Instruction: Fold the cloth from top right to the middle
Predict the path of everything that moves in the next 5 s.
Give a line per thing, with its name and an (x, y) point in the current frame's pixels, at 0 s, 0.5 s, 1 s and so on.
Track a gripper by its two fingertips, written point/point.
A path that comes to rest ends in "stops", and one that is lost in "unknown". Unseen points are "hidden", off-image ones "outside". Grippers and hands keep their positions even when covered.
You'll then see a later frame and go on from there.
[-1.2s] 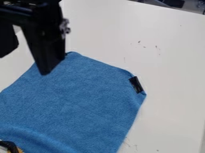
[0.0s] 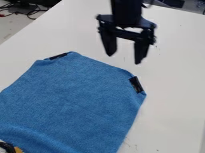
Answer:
blue cloth: (68, 107) (68, 107) (68, 107) (68, 107) (68, 107) (68, 107) (68, 107) (69, 107) (69, 106) (67, 106) (59, 111)
black robot gripper: (110, 56)/(137, 64) (117, 64)/(142, 73) (123, 72)/(146, 83) (129, 77)/(149, 87) (134, 79)/(151, 87) (136, 81)/(144, 85) (129, 81)/(149, 89) (131, 85)/(143, 90) (133, 77)/(136, 78) (123, 58)/(127, 59) (83, 73)/(87, 73)

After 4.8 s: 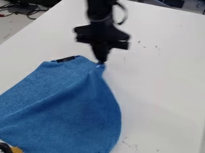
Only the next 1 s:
blue cloth: (62, 110) (55, 112) (52, 113)
black robot gripper: (100, 63)/(103, 63) (59, 88)/(62, 88) (40, 104)/(44, 103)

